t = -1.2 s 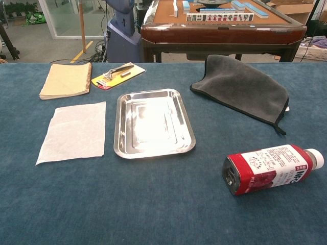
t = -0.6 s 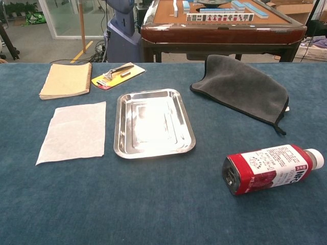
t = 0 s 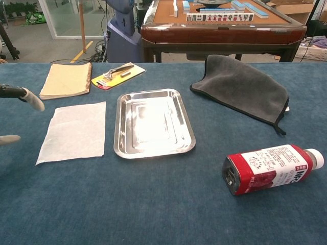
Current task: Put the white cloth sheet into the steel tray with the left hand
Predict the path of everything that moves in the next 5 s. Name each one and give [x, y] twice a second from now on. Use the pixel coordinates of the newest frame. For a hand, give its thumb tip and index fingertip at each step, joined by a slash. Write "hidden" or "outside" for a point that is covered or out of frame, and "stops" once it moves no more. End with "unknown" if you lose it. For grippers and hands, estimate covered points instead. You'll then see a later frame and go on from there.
white cloth sheet: [76, 132] [76, 132] [76, 132] [76, 132] [76, 131] [75, 126] [77, 115] [76, 104] [84, 96] [110, 101] [139, 112]
left robot hand: [20, 138]/[43, 110] [45, 155]/[69, 121] [60, 160]/[81, 129] [66, 163]/[86, 132] [67, 161]/[84, 132] [64, 154]/[78, 130] [62, 134]/[68, 121] [63, 111]/[63, 105] [76, 95]/[75, 92] [102, 99]/[101, 96] [130, 113]/[130, 110]

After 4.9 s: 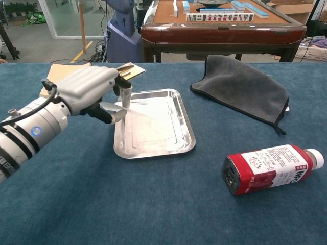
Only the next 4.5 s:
white cloth sheet: [135, 111] [154, 116] [162, 117] [157, 115] [163, 113] [160, 119] [158, 121] [155, 121] [153, 123] [153, 124]
left robot hand: [126, 111]/[126, 108] [147, 121]/[146, 119] [155, 124]/[154, 123] [152, 124]/[151, 122] [157, 129]/[161, 118] [155, 142]/[173, 102] [151, 147]/[174, 102] [144, 145]/[167, 101] [136, 146]/[159, 101] [102, 119]/[118, 70]

